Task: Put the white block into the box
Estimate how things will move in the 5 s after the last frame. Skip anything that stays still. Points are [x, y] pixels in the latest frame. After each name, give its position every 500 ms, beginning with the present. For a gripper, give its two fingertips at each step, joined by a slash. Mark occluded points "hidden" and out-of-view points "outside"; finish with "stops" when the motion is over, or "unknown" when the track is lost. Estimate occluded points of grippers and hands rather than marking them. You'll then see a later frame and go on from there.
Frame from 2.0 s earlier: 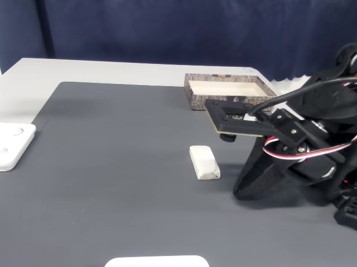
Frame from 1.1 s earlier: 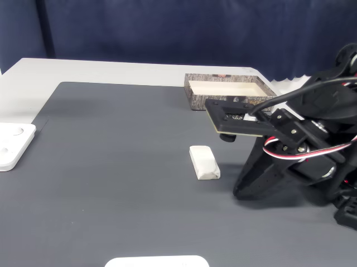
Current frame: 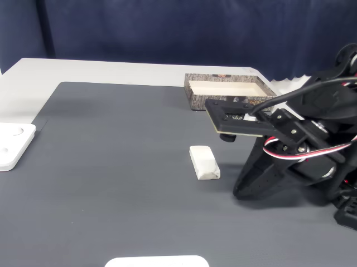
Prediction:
gripper: [241, 195]/[241, 195] [241, 194]/[241, 194] [238, 156]/[238, 156] [225, 140]/[225, 140] [209, 142]/[208, 142] [207, 146]/[207, 146] [199, 142]/[199, 142] [196, 140]/[196, 140] [191, 140]/[212, 128] [184, 149]/[205, 135] [184, 154]/[205, 139]

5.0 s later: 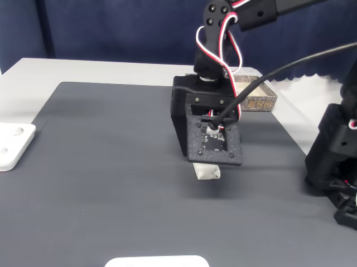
white block: [205, 162] [205, 162] [205, 162] [206, 163] [205, 161] [200, 145] [201, 110] [216, 78] [231, 68] [227, 84] [223, 91]
gripper: [184, 154]/[205, 139] [185, 159]/[204, 144] [183, 158]/[199, 146] [189, 160]/[198, 154] [189, 160]/[197, 154] [184, 136]/[191, 132] [191, 114]/[197, 109] [216, 68]/[222, 66] [231, 64]/[239, 63] [223, 83]/[231, 82] [221, 84]/[228, 83]

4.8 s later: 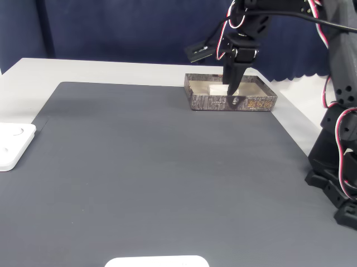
gripper: [221, 85]/[228, 84] [221, 84]/[232, 82] [214, 79]/[232, 77] [217, 54]/[229, 50] [216, 64]/[213, 51] [227, 105]/[225, 104] [252, 154]/[252, 154] [240, 174]/[240, 174] [240, 192]/[240, 192] [239, 191]/[238, 191] [238, 190]/[238, 190]

